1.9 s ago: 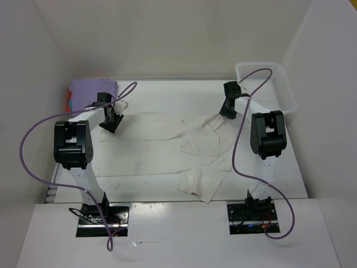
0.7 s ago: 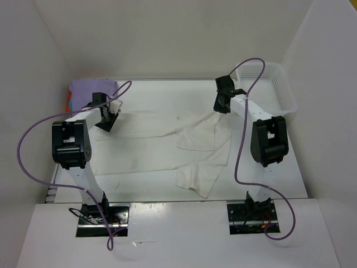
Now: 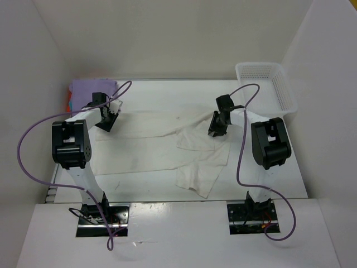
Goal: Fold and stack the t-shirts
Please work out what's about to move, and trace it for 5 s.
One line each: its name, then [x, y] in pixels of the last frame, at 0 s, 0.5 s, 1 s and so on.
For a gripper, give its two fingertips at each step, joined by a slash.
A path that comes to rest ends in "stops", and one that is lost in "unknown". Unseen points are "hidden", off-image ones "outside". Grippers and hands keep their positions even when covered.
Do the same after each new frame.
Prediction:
left gripper: [96, 125]/[109, 132] [96, 125]/[109, 132] [96, 125]/[109, 132] [96, 125]/[109, 132] [96, 125]/[109, 132] [96, 125]/[108, 132] [91, 132]/[103, 139] [90, 166]/[96, 172] [90, 173]/[95, 179] [92, 169]/[95, 172] [95, 160]/[97, 161]
right gripper: [209, 133]/[214, 136] [212, 136]/[217, 140] [211, 144]/[216, 146] [212, 145]/[215, 147] [212, 150]/[214, 151] [212, 155]/[215, 157] [212, 156]/[221, 160] [194, 191]/[211, 190] [187, 199]/[206, 197] [193, 197]/[200, 197] [198, 177]/[201, 177]

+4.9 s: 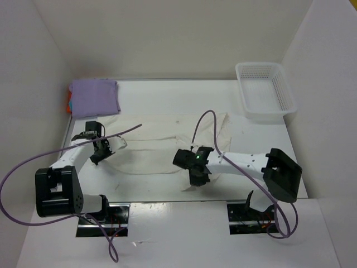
white t-shirt: [165, 146] [161, 135] [159, 134] [158, 133] [158, 132] [158, 132] [157, 133] [151, 139] [145, 139] stops
left gripper: [95, 163]/[97, 165] [93, 145]/[95, 147] [96, 140]/[99, 141] [95, 134]/[101, 137] [90, 125]/[99, 130] [88, 123]/[99, 129] [90, 133]/[101, 140] [90, 149]/[97, 156] [89, 148]/[99, 156] [88, 140]/[101, 150] [87, 138]/[101, 149]
right gripper: [196, 186]/[200, 186] [203, 139]/[207, 139] [199, 130]/[203, 130] [196, 124]/[204, 124] [204, 131]/[220, 135] [211, 141]/[232, 151] [215, 143]/[225, 149] [214, 129]/[218, 132] [194, 104]/[203, 106] [193, 99]/[205, 101] [185, 111]/[191, 111]

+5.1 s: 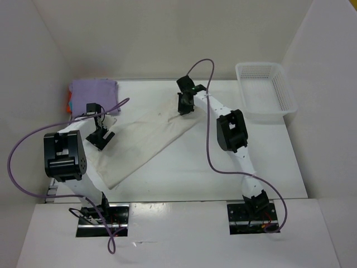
white t-shirt: [145, 137] [145, 137] [145, 137] [145, 136] [145, 132] [147, 127] [146, 127] [146, 127] [146, 127] [150, 129] [162, 135]
left gripper: [86, 138]/[101, 150] [86, 138]/[101, 150] [81, 141]/[96, 151] [80, 142]/[95, 152] [83, 143]/[98, 154] [84, 145]/[103, 157] [80, 149]/[100, 159] [82, 155]/[99, 163] [83, 157]/[95, 163] [84, 159]/[94, 166] [85, 164]/[91, 171]
right gripper: [180, 113]/[184, 114] [168, 108]/[172, 109] [185, 113]/[195, 116] [194, 110]/[201, 112] [194, 99]/[199, 101] [176, 103]/[188, 105] [153, 156]/[166, 158] [133, 180]/[148, 185] [120, 180]/[130, 188] [133, 182]/[136, 185] [166, 190]/[172, 195]

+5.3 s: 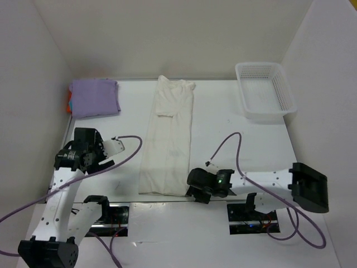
white t-shirt: [169, 139] [169, 139] [169, 139] [169, 139] [169, 139] [169, 139] [169, 134] [170, 124] [171, 119] [172, 117] [173, 116]
left gripper: [85, 167]/[89, 174] [117, 157]/[111, 180] [149, 166]/[136, 189] [145, 187]/[143, 200] [147, 192]/[145, 197] [147, 193]/[145, 195] [146, 179]/[144, 181] [146, 150]/[145, 151] [151, 132]/[150, 133] [153, 128]/[152, 129] [156, 120]/[154, 126]
right gripper: [186, 195]/[195, 201] [190, 186]/[202, 191] [189, 176]/[202, 180] [185, 177]/[198, 180] [184, 184]/[196, 187] [182, 192]/[191, 193] [182, 181]/[187, 181] [184, 152]/[186, 153] [187, 130]/[190, 131] [189, 125]/[191, 126] [192, 120]/[198, 123]

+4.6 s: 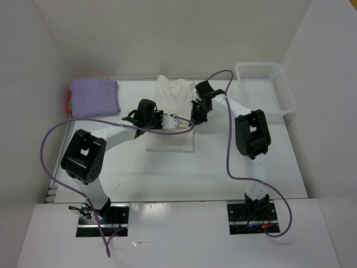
white t-shirt: [172, 116] [173, 116] [173, 116] [173, 116] [173, 116] [172, 117] [171, 119] [174, 135] [178, 151] [182, 155] [183, 152]
left gripper: [154, 127]/[152, 129] [156, 119]/[154, 125] [153, 130]/[150, 137] [150, 142]/[147, 149] [148, 152]/[144, 160] [149, 154]/[146, 159] [151, 156]/[149, 159] [149, 169]/[147, 171] [149, 168]/[147, 170] [160, 141]/[158, 143] [170, 127]/[168, 128]
right gripper: [190, 125]/[192, 126] [192, 119]/[200, 123] [193, 123]/[200, 126] [193, 127]/[200, 130] [193, 132]/[200, 134] [192, 141]/[196, 143] [191, 151]/[193, 152] [189, 172]/[191, 174] [190, 188]/[191, 189] [197, 175]/[199, 176] [205, 156]/[206, 158]

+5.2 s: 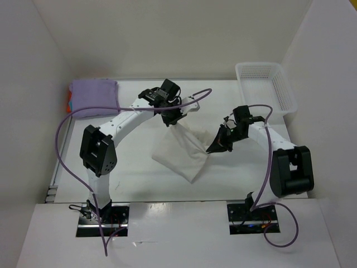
white t-shirt: [183, 150] [185, 144] [181, 139] [176, 133] [174, 130] [174, 130] [175, 130] [175, 129] [172, 129] [168, 128] [164, 126]
left gripper: [171, 124]/[169, 126] [173, 121]/[171, 123] [169, 119]/[167, 121] [162, 116]/[160, 117] [152, 111]/[156, 115] [149, 110]/[157, 115] [151, 113]/[159, 115] [154, 115]/[158, 117] [153, 112]/[155, 113] [150, 111]/[152, 112] [146, 111]/[148, 112]
right gripper: [206, 151]/[208, 153] [211, 137]/[215, 142] [204, 131]/[206, 133] [198, 123]/[200, 125] [195, 117]/[199, 120] [193, 116]/[199, 120] [192, 116]/[198, 119] [193, 116]/[197, 118] [193, 118]/[195, 119] [189, 116]/[190, 117] [184, 113]/[185, 114]

